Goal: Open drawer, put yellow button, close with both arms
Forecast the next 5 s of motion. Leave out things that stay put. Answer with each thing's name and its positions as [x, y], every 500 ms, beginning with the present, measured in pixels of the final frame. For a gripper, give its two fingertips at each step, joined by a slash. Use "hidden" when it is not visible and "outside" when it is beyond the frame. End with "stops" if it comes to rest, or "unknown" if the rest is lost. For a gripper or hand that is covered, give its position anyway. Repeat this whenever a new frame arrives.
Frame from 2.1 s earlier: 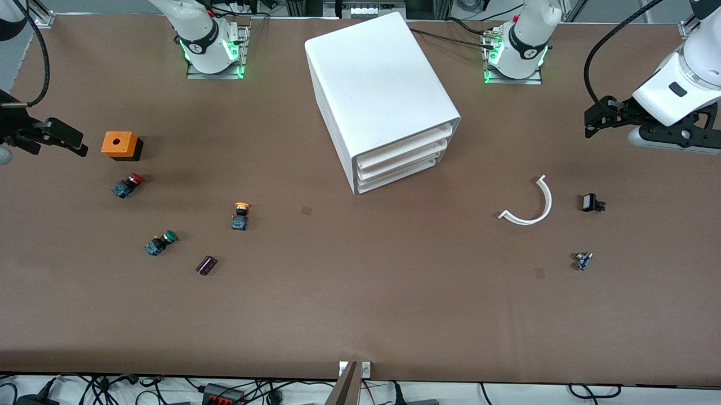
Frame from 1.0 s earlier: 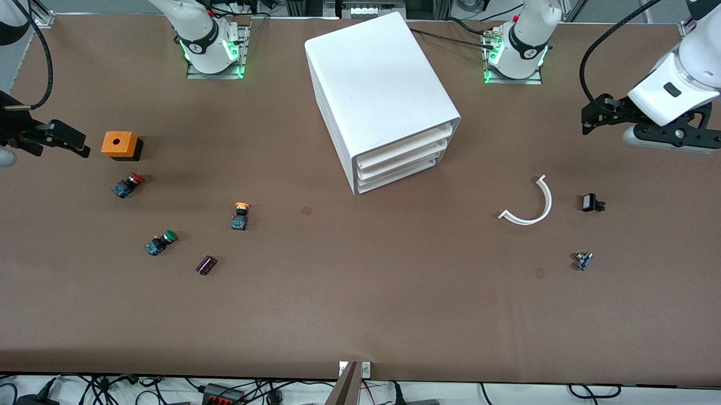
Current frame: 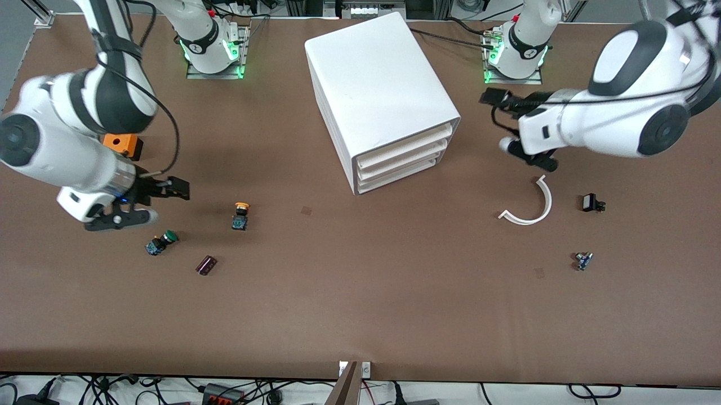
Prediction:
yellow push button: [240, 216] [240, 216] [240, 216] [240, 216] [240, 216] [240, 217] [238, 221] [243, 223] [288, 205] [336, 185] [380, 169]
white cabinet drawer: [382, 92] [382, 92] [382, 92] [382, 92] [382, 93] [386, 103] [397, 136] [401, 146] stops
robot's left gripper: [484, 98]/[513, 113] [443, 131]/[461, 150] [433, 143]/[444, 159] [426, 136]/[431, 151] [420, 132]/[423, 140] [421, 146]/[422, 147] [440, 180]/[440, 182] [448, 187]/[451, 196] [481, 186]/[497, 203] [524, 194]/[557, 211] [568, 220]/[609, 234]
robot's right gripper: [149, 202]/[185, 197] [193, 215]/[226, 211] [224, 216]/[254, 216] [224, 212]/[253, 212] [226, 212]/[255, 213] [232, 213]/[248, 214] [233, 220]/[245, 220] [236, 225]/[250, 224] [274, 197]/[289, 193] [333, 169]/[348, 165] [370, 166]/[385, 162]

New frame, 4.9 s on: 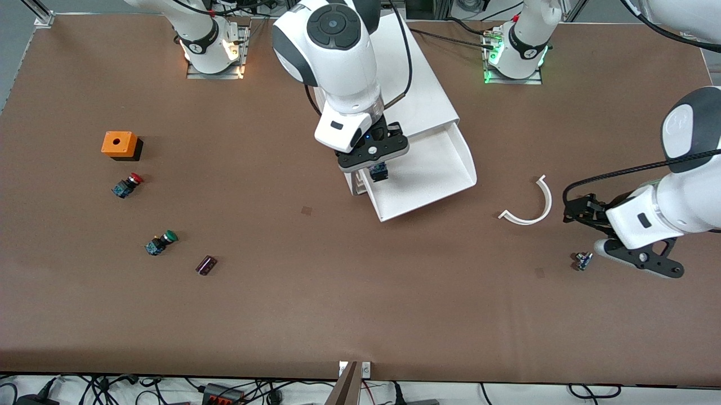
yellow push button: [377, 168] [400, 177] [412, 176] [413, 179] [415, 183] [414, 181] [413, 180] [413, 180] [413, 180] hidden hidden
white cabinet drawer: [401, 146] [401, 146] [401, 146] [401, 146] [401, 146] [401, 146] [401, 146] [401, 146] [399, 140] [388, 114] [382, 95]
robot's left gripper: [566, 218]/[606, 233] [570, 223]/[612, 233] [570, 223]/[611, 232] [569, 222]/[610, 232] [568, 222]/[609, 231] [567, 222]/[608, 231] [521, 226]/[561, 221] [444, 240]/[479, 229] [407, 213]/[441, 204] [394, 177]/[427, 170] [389, 163]/[422, 156]
robot's right gripper: [367, 166]/[381, 161] [390, 177]/[403, 172] [403, 176]/[416, 171] [403, 179]/[416, 175] [398, 180]/[422, 172] [388, 175]/[426, 165] [322, 190]/[365, 185] [231, 227]/[273, 228] [166, 225]/[207, 230] [114, 214]/[153, 224] [39, 184]/[80, 194]

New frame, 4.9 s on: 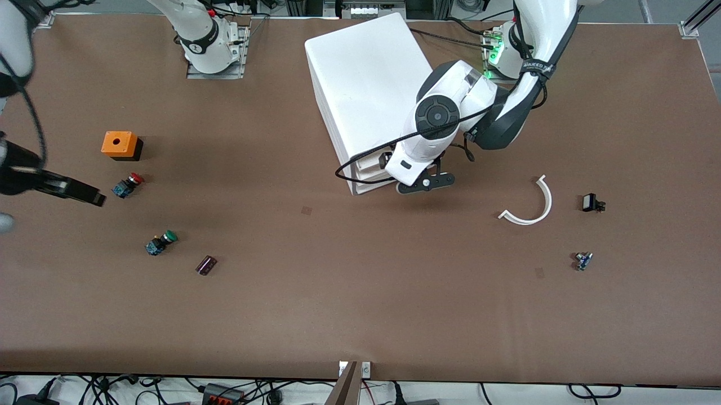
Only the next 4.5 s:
robot's left gripper: [391, 165]/[423, 159] [397, 166]/[429, 158] [475, 188]/[514, 186] [571, 175]/[615, 180] [591, 147]/[636, 156] stops
robot's right gripper: [61, 191]/[101, 202] [13, 174]/[57, 178] [16, 169]/[62, 172] [20, 163]/[67, 166] [31, 150]/[76, 152] [29, 148]/[75, 150] [29, 148]/[75, 150] [28, 146]/[74, 148] [38, 147]/[82, 149] [38, 147]/[82, 148]

